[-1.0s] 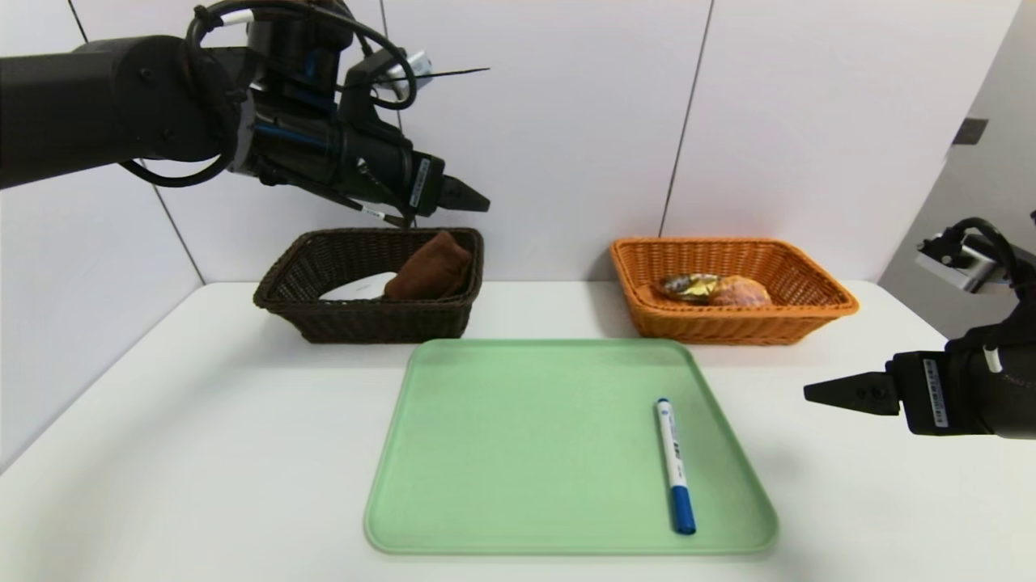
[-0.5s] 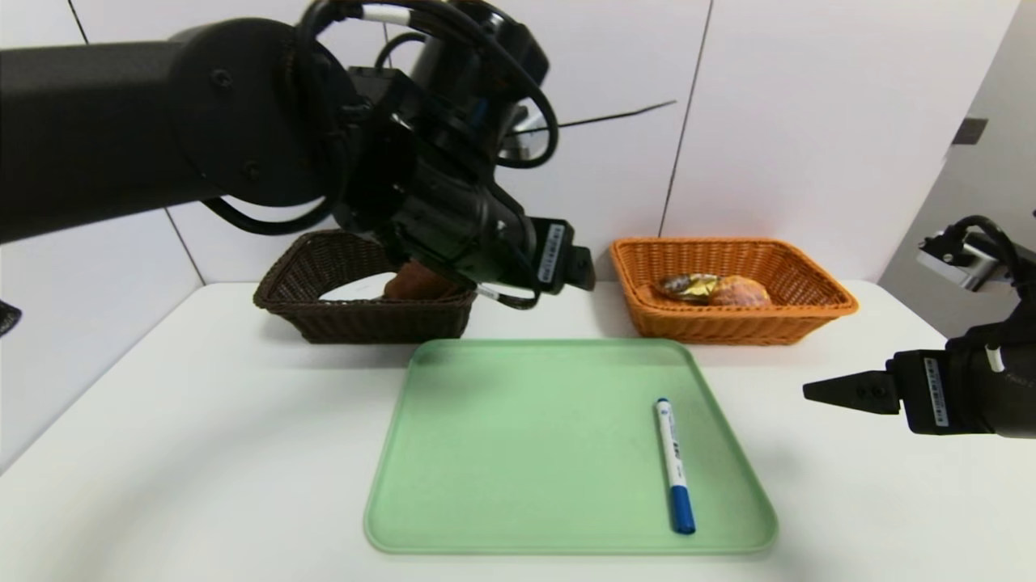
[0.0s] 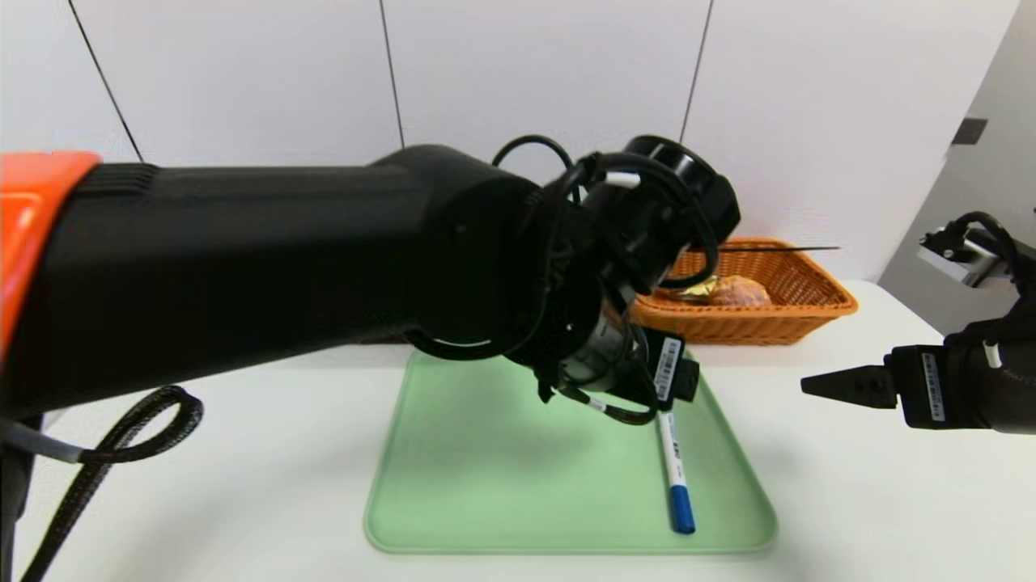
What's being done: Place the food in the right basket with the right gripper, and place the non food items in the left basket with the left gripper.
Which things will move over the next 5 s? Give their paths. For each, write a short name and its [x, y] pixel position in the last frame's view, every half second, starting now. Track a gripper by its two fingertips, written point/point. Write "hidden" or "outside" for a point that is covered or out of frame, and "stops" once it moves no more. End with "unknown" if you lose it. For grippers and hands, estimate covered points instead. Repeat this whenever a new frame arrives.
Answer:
white marker with blue cap: [675, 466] [675, 466] [675, 466] [675, 465] [674, 463] [669, 457] [635, 395] [485, 255] [394, 221] [360, 243] [349, 269]
robot's left gripper: [570, 351]/[671, 380] [607, 405]/[705, 439] [614, 419]/[704, 454] [611, 424]/[695, 460] [626, 434]/[676, 456] [645, 442]/[654, 446] [618, 383]/[627, 386] [476, 236]/[483, 239] [394, 214]/[400, 218] [349, 245]/[353, 250] [353, 264]/[356, 269]

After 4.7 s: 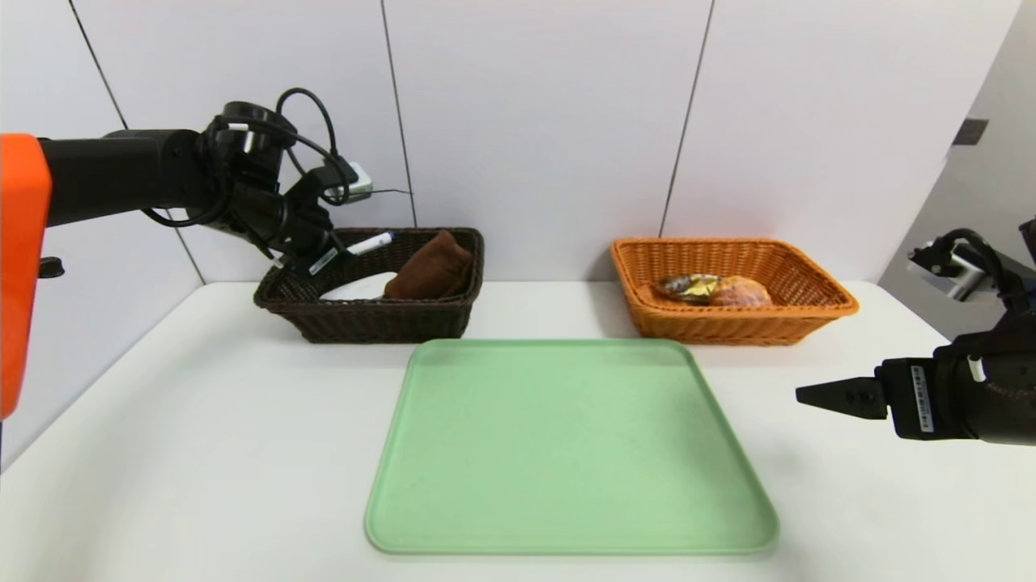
white marker with blue cap: [345, 254] [352, 282] [357, 294] stops
robot's left gripper: [349, 253]/[352, 257] [354, 268]/[358, 275] [338, 248]/[366, 272] [290, 221]/[349, 226] [161, 285]/[258, 272] outside/[122, 360] outside/[14, 480] outside outside outside outside
robot's right gripper: [801, 383]/[886, 381] [801, 384]/[886, 382] [801, 380]/[886, 378] [798, 347]/[881, 343] [835, 331]/[924, 321] [950, 343]/outside outside outside outside outside outside

